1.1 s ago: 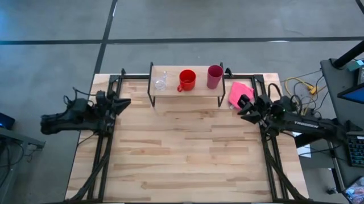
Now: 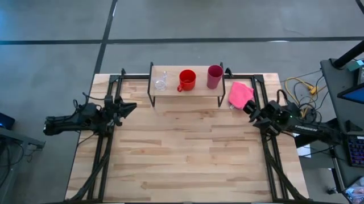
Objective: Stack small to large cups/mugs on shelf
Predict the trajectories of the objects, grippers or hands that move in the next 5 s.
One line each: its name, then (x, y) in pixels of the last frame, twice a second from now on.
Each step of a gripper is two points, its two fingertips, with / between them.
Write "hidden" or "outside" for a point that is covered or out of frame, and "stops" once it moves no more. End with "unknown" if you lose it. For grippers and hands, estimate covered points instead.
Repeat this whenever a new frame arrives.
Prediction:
robot's left gripper: (138, 105)/(138, 106) (138, 105)/(138, 106) (139, 106)/(139, 107) (143, 110)/(143, 112) (144, 112)/(144, 114) (145, 114)/(145, 116) (147, 116)/(147, 118) stops
robot's right gripper: (252, 124)/(249, 121) (247, 125)/(244, 123) (237, 123)/(235, 121) (233, 121)/(232, 119) (233, 121)/(231, 119) (230, 124)/(229, 122) stops

